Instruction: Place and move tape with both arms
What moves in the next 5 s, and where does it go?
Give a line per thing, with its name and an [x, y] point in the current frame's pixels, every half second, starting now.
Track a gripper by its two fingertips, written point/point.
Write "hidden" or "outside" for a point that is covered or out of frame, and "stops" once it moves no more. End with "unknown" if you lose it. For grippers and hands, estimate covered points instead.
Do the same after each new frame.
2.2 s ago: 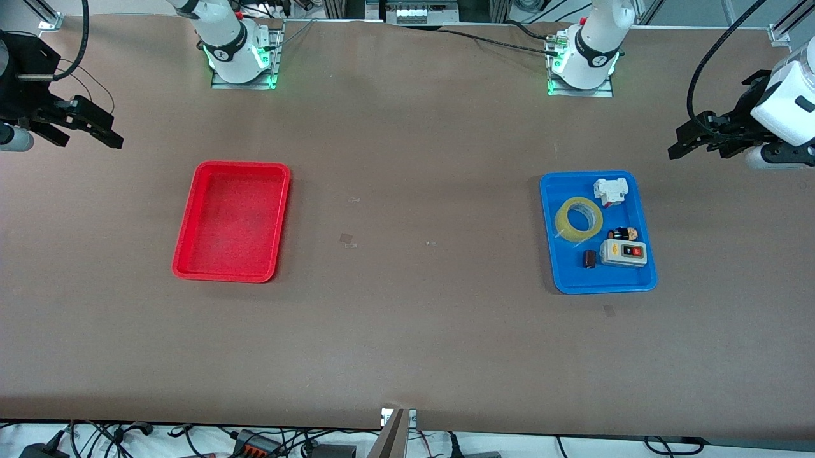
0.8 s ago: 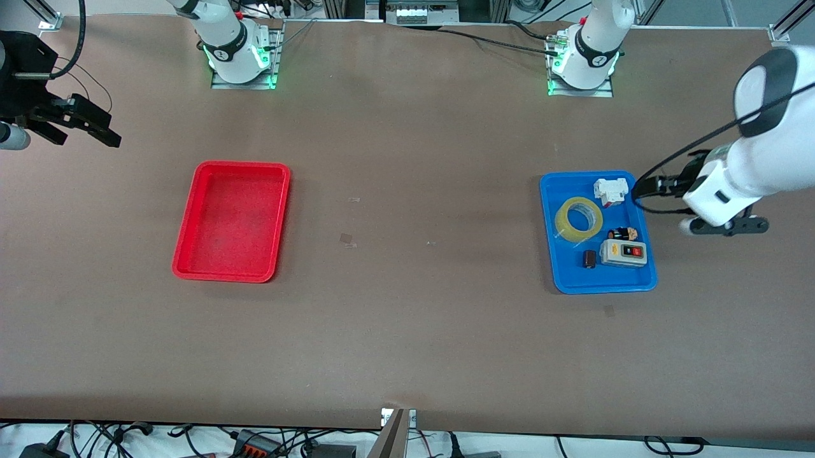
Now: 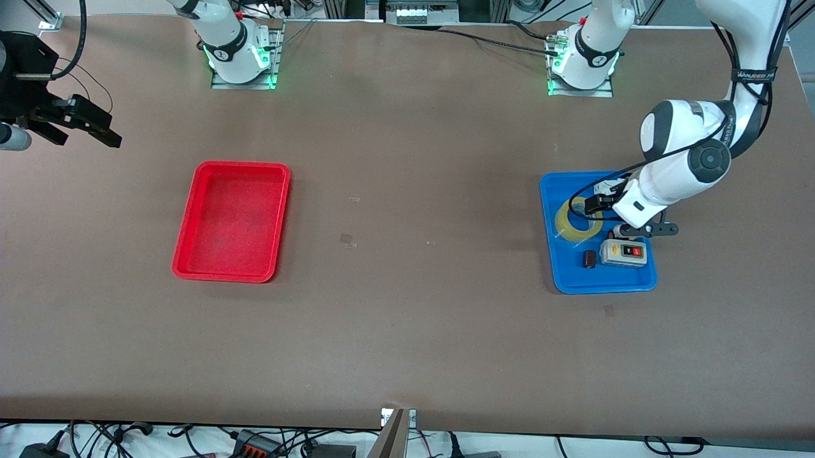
yellow tape roll: [578, 220] [578, 220] [578, 220] [578, 220] [574, 218] [558, 202] [503, 201] [447, 199] [393, 197] [390, 204] [390, 207]
robot's left gripper: [589, 211]/[623, 210] [577, 214]/[610, 214] [575, 219]/[607, 220] [577, 219]/[599, 220] [586, 221]/[595, 222] [571, 204]/[580, 204] [484, 188]/[493, 188] [430, 197]/[439, 196] [402, 192]/[410, 192] [395, 198]/[408, 197] [397, 213]/[431, 209]
robot's right gripper: [56, 136]/[109, 140] [56, 136]/[109, 140] [57, 137]/[110, 141] [57, 137]/[110, 141] [57, 137]/[110, 141] [56, 137]/[109, 141] [56, 137]/[109, 141] [58, 138]/[110, 143] [63, 145]/[115, 149] [67, 148]/[118, 153] [102, 157]/[153, 156]

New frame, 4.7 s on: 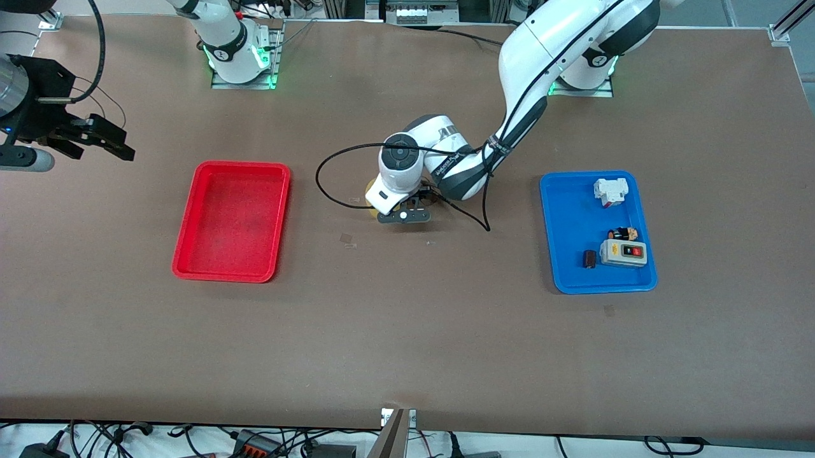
yellow tape roll: [390, 206] [390, 207] [390, 207] [390, 207] [390, 208] [390, 209] [390, 209] [382, 211] [347, 215] [305, 214] [263, 213]
robot's left gripper: [389, 200]/[412, 199] [416, 212]/[452, 205] [487, 211]/[526, 198] [611, 215]/[656, 203] [678, 211]/[724, 203] [689, 186]/[738, 182] [676, 170]/[725, 167] [676, 156]/[724, 154] [677, 161]/[726, 159] stops
robot's right gripper: [71, 150]/[123, 154] [128, 165]/[178, 164] [234, 180]/[279, 178] [325, 189]/[362, 187] [345, 203]/[378, 201] [355, 208]/[387, 206] [359, 209]/[385, 207] [365, 212]/[374, 212] [303, 216]/[313, 216] [230, 217]/[239, 217] [210, 213]/[218, 213]

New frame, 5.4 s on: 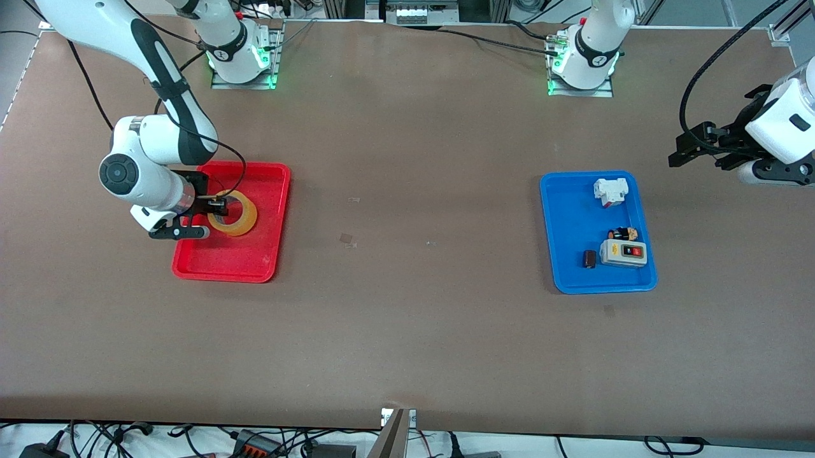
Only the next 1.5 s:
robot's right gripper: [209, 212]/[218, 212] [193, 215]/[220, 214] [155, 206]/[192, 206] [86, 188]/[134, 190]

